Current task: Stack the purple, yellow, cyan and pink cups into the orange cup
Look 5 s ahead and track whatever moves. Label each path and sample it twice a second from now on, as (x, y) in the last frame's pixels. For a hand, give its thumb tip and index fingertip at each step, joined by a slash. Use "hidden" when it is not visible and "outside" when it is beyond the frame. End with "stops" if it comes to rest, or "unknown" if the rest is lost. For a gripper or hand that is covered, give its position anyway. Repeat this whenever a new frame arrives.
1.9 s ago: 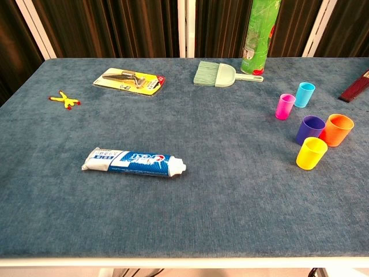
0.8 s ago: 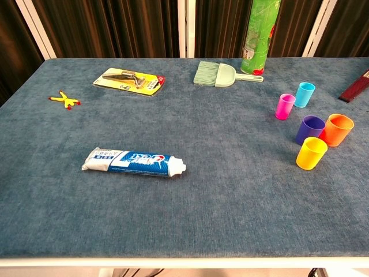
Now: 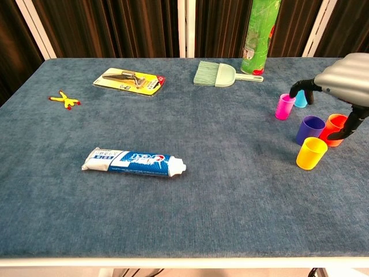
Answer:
purple cup: (310, 130) (310, 130) (310, 130) (310, 120) (322, 105) (347, 109) (339, 125) (336, 128) stops
right robot hand: (329, 137)/(292, 96) (321, 138)/(293, 108) (319, 143)/(295, 119) (314, 131)/(300, 108) (322, 116)/(314, 93) (348, 119)/(340, 98) (352, 123)/(327, 88) (342, 132)/(307, 90) (337, 150)/(302, 112) (329, 163)/(298, 132) (317, 165)/(298, 141)

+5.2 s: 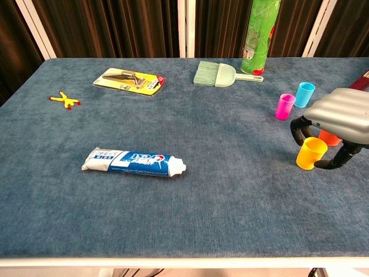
yellow cup: (311, 153) (315, 142) (355, 92) (353, 106) (349, 111) (336, 127) stops
right robot hand: (315, 164)/(301, 144) (317, 152)/(306, 133) (356, 103)/(348, 83) (354, 115)/(345, 98) (348, 119)/(340, 102) (355, 123)/(337, 96) (350, 93)/(337, 64) (329, 94)/(317, 64) (312, 101)/(303, 76) (304, 102)/(299, 84) (300, 101)/(298, 87)

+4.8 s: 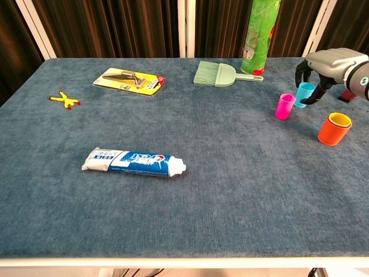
cyan cup: (304, 95) (303, 94) (306, 80) (338, 78) (344, 96) (343, 115) (336, 126) stops
right robot hand: (301, 101)/(298, 87) (299, 100)/(298, 87) (300, 85)/(300, 72) (334, 85)/(330, 70) (340, 104)/(334, 89) (344, 119)/(333, 100) (343, 116)/(326, 90) (304, 94)/(296, 73) (286, 106)/(277, 87) (285, 109)/(278, 94) (283, 109)/(278, 96)

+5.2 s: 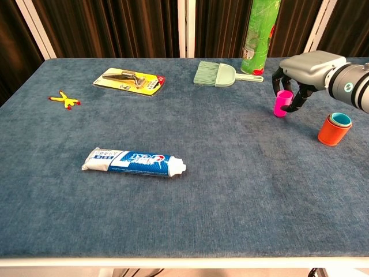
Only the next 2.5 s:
pink cup: (283, 103) (300, 70) (347, 88) (351, 103) (342, 115) (336, 125)
right robot hand: (282, 108)/(277, 95) (299, 76)/(293, 60) (346, 95)/(338, 80) (350, 110)/(342, 96) (348, 120)/(338, 102) (352, 127)/(338, 103)

